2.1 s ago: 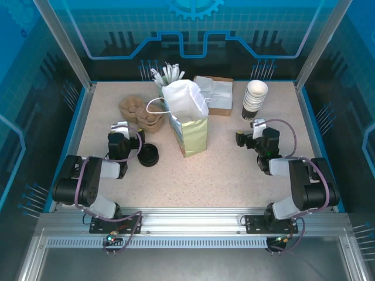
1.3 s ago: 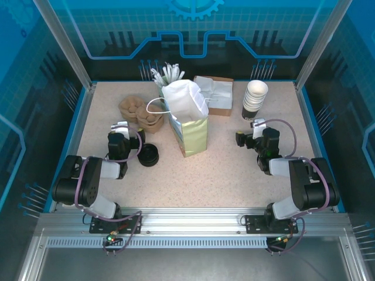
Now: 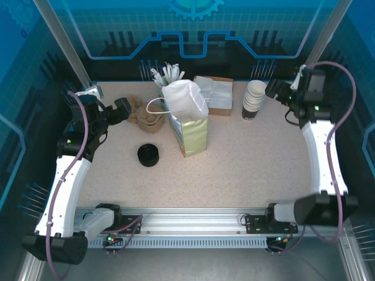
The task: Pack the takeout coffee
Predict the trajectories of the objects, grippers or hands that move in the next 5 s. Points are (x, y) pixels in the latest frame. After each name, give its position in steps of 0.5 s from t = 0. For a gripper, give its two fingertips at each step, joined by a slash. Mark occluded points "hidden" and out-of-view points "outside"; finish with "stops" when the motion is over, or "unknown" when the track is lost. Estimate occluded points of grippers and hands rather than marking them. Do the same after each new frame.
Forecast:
green paper cup: (256, 93) (256, 93) (256, 93) (256, 93) (256, 93) (255, 93) (258, 85) (260, 77) (260, 84) (233, 142) (215, 163)
robot's left gripper: (102, 111)/(124, 102) (115, 115)/(136, 108) (120, 116)/(140, 110) (121, 116)/(141, 110) (121, 115)/(141, 109) (120, 114)/(141, 108) (120, 115)/(141, 108) (120, 113)/(140, 107) (119, 114)/(139, 108) (119, 119)/(139, 110) (122, 124)/(141, 115)
robot's right gripper: (272, 87)/(291, 95) (267, 82)/(281, 89) (265, 83)/(273, 86) (264, 86)/(269, 88) (265, 87)/(267, 88) (263, 87)/(266, 88) (264, 87)/(265, 87) (271, 74)/(271, 74) (273, 82)/(274, 82) (245, 142)/(245, 142) (225, 157)/(225, 157)

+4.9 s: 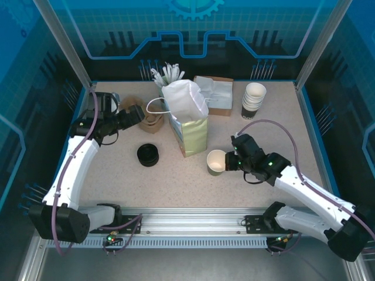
green paper cup: (217, 163) (206, 164) (203, 164) stops
robot's left gripper: (122, 124)/(141, 114) (124, 126)/(142, 116) (124, 128)/(143, 118) (123, 131)/(142, 122) (123, 146)/(141, 137) (133, 154)/(150, 147) (136, 155)/(148, 150) (137, 156)/(145, 153) stops
robot's right gripper: (228, 158)/(228, 158) (216, 159)/(216, 159) (211, 158)/(214, 158) (207, 155)/(215, 154) (214, 149)/(224, 148) (219, 147)/(229, 146) (217, 149)/(227, 148) stops

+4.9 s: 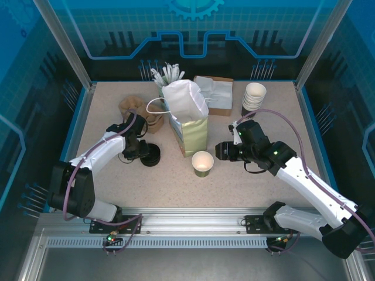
black cup lid: (150, 153) (150, 153) (150, 152) (153, 152) (163, 161) (177, 166) (189, 165) (193, 164) (198, 163) (204, 166) (211, 168)
robot's left gripper: (139, 156)/(143, 155) (138, 156)/(144, 154) (139, 156)/(143, 155) (140, 152)/(143, 151) (146, 163)/(150, 163) (165, 165)/(169, 165) (179, 162)/(182, 162) (182, 162)/(185, 163) (184, 160)/(192, 161) (186, 146)/(198, 152) (194, 145)/(202, 161)
robot's right gripper: (217, 150)/(228, 150) (218, 151)/(228, 150) (219, 151)/(229, 151) (216, 150)/(225, 150) (202, 155)/(212, 154) (195, 164)/(206, 161) (195, 163)/(206, 161) (200, 161)/(206, 160) (206, 159)/(207, 158) (218, 158)/(218, 158) (223, 168)/(223, 168)

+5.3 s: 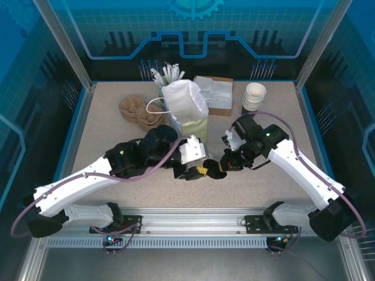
black cup lid: (214, 169) (214, 170) (214, 170) (214, 170) (213, 169) (212, 167) (209, 164) (204, 162) (202, 159) (200, 157) (203, 159)
robot's left gripper: (203, 152)/(206, 170) (208, 162)/(208, 176) (207, 164)/(206, 177) (207, 167)/(206, 176) (207, 169)/(206, 172) (206, 166)/(207, 168) (202, 161)/(203, 162) (192, 160)/(192, 160) (190, 160)/(190, 160) (191, 156)/(192, 156) (195, 157)/(196, 157)
robot's right gripper: (222, 169)/(222, 169) (220, 170)/(220, 170) (220, 170)/(220, 170) (220, 171)/(220, 171) (220, 171)/(221, 171) (224, 161)/(231, 161) (238, 152)/(245, 152) (232, 151)/(238, 151) (226, 149)/(232, 150) (223, 147)/(228, 149) (220, 149)/(225, 150)

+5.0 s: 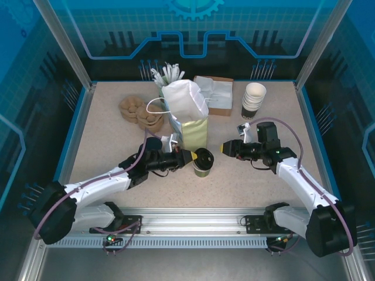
robot's left gripper: (195, 157)/(196, 157) (196, 157)/(196, 156) (194, 157)/(195, 157) (193, 160)/(195, 158) (193, 161)/(195, 159) (192, 164)/(194, 162) (188, 167)/(195, 162) (186, 162)/(195, 158) (189, 162)/(199, 159) stops
robot's right gripper: (220, 149)/(225, 150) (220, 148)/(225, 149) (216, 150)/(221, 152) (213, 151)/(219, 153) (212, 153)/(218, 154) (211, 154)/(217, 155) (211, 156)/(218, 157) stops

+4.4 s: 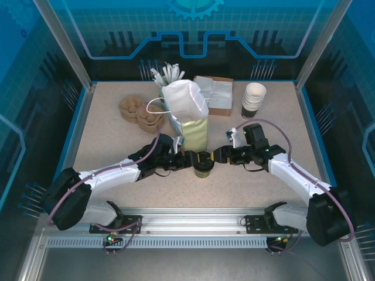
robot's left gripper: (189, 163)/(199, 160) (190, 163)/(199, 160) (192, 162)/(199, 159) (193, 160)/(199, 158) (194, 161)/(199, 159) (194, 161)/(199, 159) (192, 162)/(198, 161) (189, 161)/(196, 160) (182, 156)/(191, 154) (163, 149)/(175, 148) (141, 144)/(157, 141)
robot's right gripper: (212, 157)/(219, 158) (211, 158)/(218, 159) (211, 157)/(217, 158) (210, 157)/(215, 158) (210, 158)/(215, 159) (210, 158)/(215, 159) (210, 159)/(216, 160) (209, 154)/(216, 156) (211, 149)/(219, 150) (217, 152)/(226, 150) (217, 152)/(225, 150)

